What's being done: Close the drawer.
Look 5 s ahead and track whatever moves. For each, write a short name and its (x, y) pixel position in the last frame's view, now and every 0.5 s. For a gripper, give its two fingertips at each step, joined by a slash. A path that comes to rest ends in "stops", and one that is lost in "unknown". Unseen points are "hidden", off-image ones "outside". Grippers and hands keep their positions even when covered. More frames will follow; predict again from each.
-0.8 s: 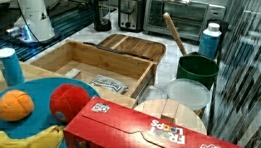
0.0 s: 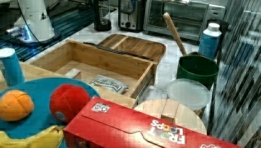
wooden drawer with black handle: (94, 75) (94, 75) (94, 75) (94, 75) (94, 75) (94, 75) (89, 80) (83, 86) (72, 99) (60, 111) (55, 117)
black robot gripper: outside outside outside (133, 23)/(135, 23) (127, 37)/(129, 37) (121, 50)/(123, 50) (115, 57)/(118, 57) (110, 62)/(113, 62) (101, 71)/(104, 71) (93, 79)/(96, 80) (89, 84)/(91, 85)

